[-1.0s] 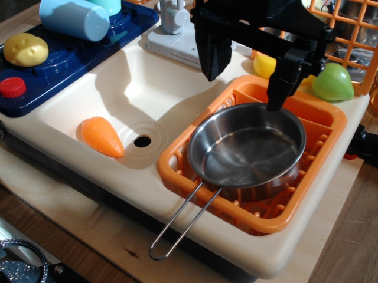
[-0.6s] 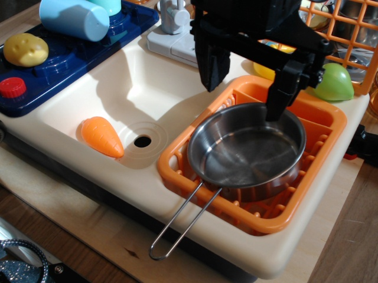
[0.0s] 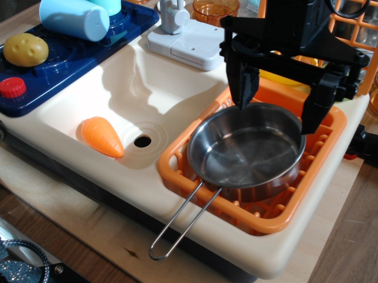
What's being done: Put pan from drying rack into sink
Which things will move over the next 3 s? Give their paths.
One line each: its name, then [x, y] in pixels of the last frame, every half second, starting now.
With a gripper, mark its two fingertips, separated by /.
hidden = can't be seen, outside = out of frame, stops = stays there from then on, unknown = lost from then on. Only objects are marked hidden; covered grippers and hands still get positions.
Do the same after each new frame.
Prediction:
steel pan with wire handle: [245, 154] [245, 154] [245, 154] [245, 154] [245, 154] [227, 121] [209, 88]
black robot gripper: [242, 109]/[308, 133] [257, 117]/[325, 139] [279, 140]/[351, 160] [282, 152]/[338, 166] [290, 162]/[317, 167] [275, 131]/[295, 135] [260, 100]/[273, 104]

